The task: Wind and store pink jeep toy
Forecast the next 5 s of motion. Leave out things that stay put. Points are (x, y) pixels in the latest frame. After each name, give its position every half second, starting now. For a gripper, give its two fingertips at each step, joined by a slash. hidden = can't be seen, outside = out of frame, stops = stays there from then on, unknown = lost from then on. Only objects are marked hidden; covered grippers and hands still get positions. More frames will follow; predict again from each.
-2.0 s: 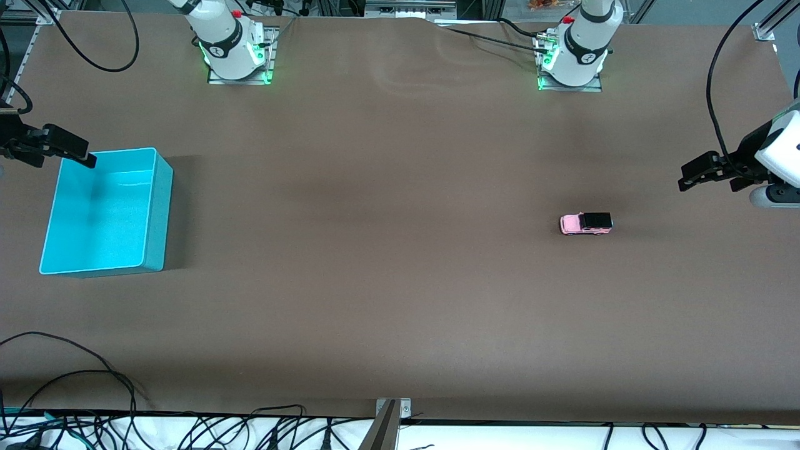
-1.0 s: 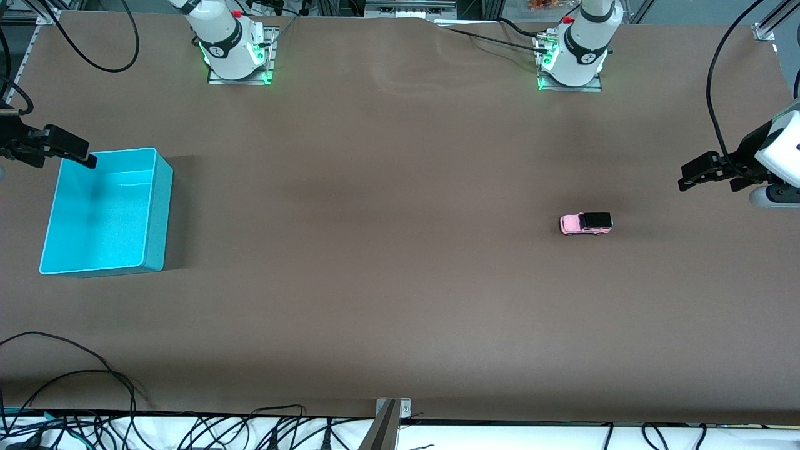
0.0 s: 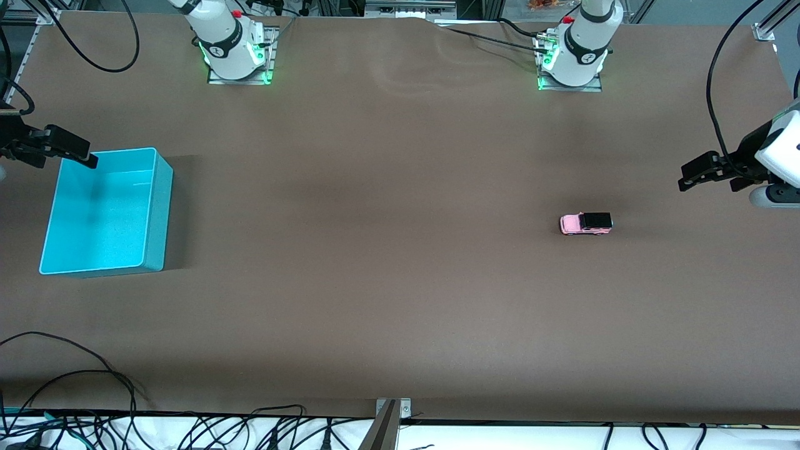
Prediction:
pink toy jeep: (586, 224) (586, 224) (586, 224) (586, 224) (586, 224) (586, 224) (586, 224) (586, 224) (586, 223) (580, 223) (553, 223)
robot's left gripper: (682, 184)/(731, 184) (682, 186)/(729, 184) (672, 205)/(707, 182) (657, 228)/(672, 190) (636, 242)/(636, 206) (616, 236)/(611, 203) (597, 235)/(594, 203) (596, 235)/(592, 204) (593, 230)/(590, 208) (594, 231)/(592, 215) (567, 234)/(564, 217)

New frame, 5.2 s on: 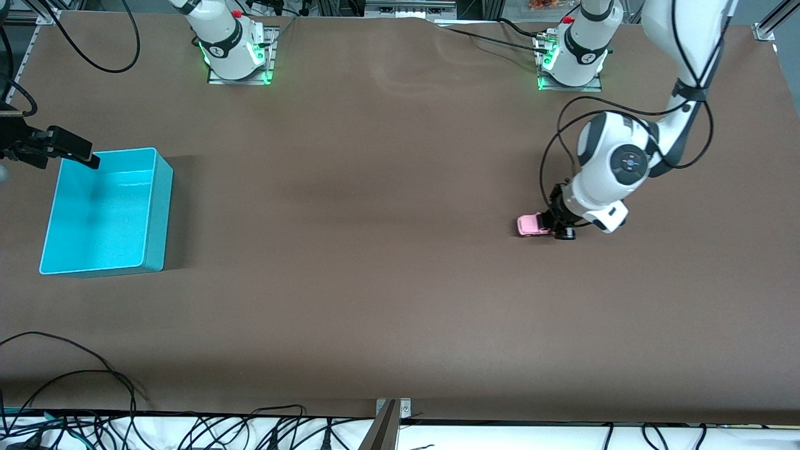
pink toy jeep: (542, 224) (514, 221) (511, 221) (521, 223) (547, 226) (577, 230) (597, 231) (605, 231) (601, 231) (578, 230) (524, 226)
robot's left gripper: (549, 230)/(547, 214) (520, 226)/(518, 210) (518, 226)/(515, 210) (524, 228)/(522, 212) (554, 233)/(553, 216) (586, 237)/(585, 220) (612, 238)/(610, 222) (613, 239)/(611, 222) (632, 254)/(628, 221) (653, 246)/(653, 210) (677, 251)/(688, 215)

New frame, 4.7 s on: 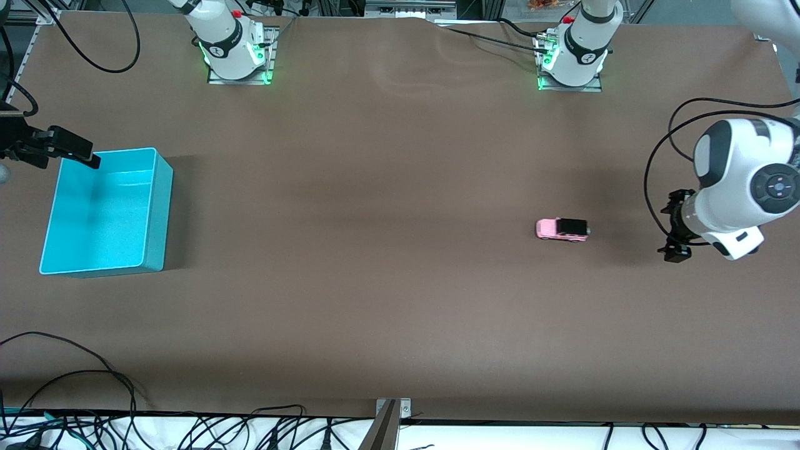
pink toy jeep: (562, 229) (498, 224) (399, 216) (279, 205) (193, 195) stops
robot's left gripper: (662, 249)/(665, 212) (686, 251)/(704, 217) (698, 249)/(733, 225) (707, 232)/(757, 225) (705, 227)/(757, 227) (698, 219)/(749, 221) (695, 213)/(746, 215) (690, 191)/(741, 193) (685, 180)/(736, 183) stops
robot's right gripper: (49, 164)/(96, 163) (49, 164)/(96, 163) (49, 164)/(96, 163) (49, 164)/(96, 163) (49, 164)/(97, 163) (49, 164)/(97, 163) (49, 164)/(97, 163) (49, 164)/(96, 163) (67, 169)/(114, 167) stops

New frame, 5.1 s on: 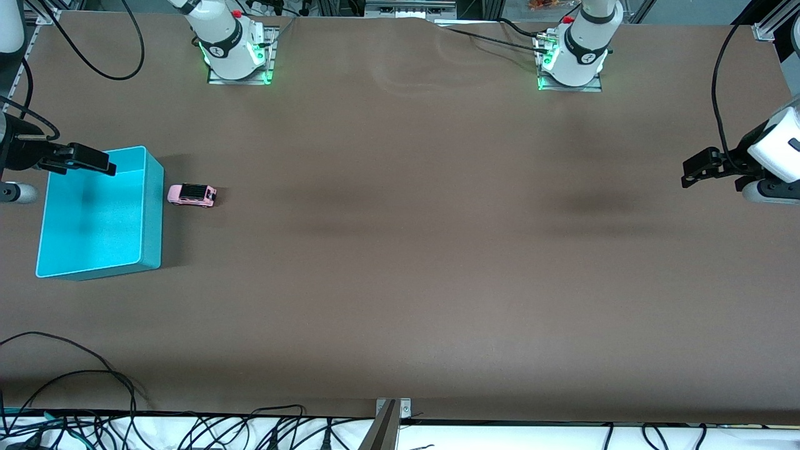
robot's right gripper: (68, 169)/(112, 170) (80, 182)/(122, 183) (105, 187)/(144, 189) (131, 187)/(167, 189) (151, 180)/(184, 182) (161, 180)/(191, 183) (161, 178)/(188, 187) (172, 172)/(190, 194) (180, 180)/(186, 206) (188, 183)/(193, 210) (190, 191)/(192, 207)

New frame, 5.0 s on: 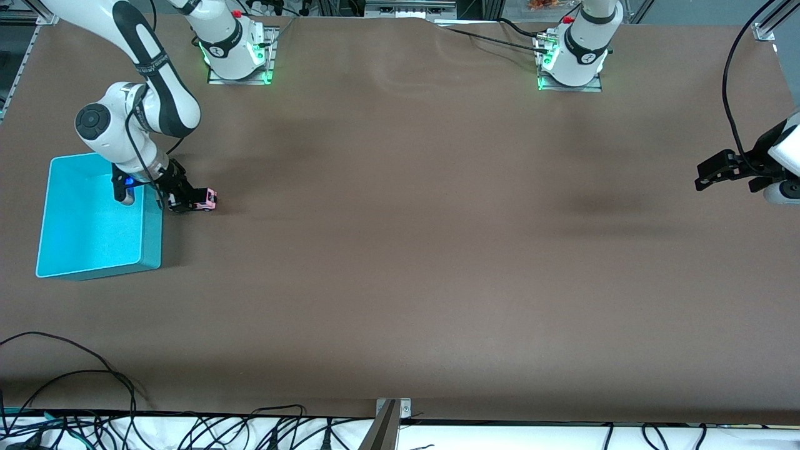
pink toy jeep: (192, 199) (192, 200) (189, 196) (163, 193) (121, 193) (101, 190) (99, 190) (95, 190) (100, 198) stops
robot's right gripper: (190, 191)/(192, 207) (189, 191)/(193, 207) (180, 188)/(194, 199) (154, 186)/(173, 192) (108, 187)/(128, 189) (89, 185)/(111, 185) (88, 185)/(108, 185) (84, 187)/(104, 186) (80, 192)/(116, 190) (62, 189)/(99, 190) (60, 169)/(99, 171)

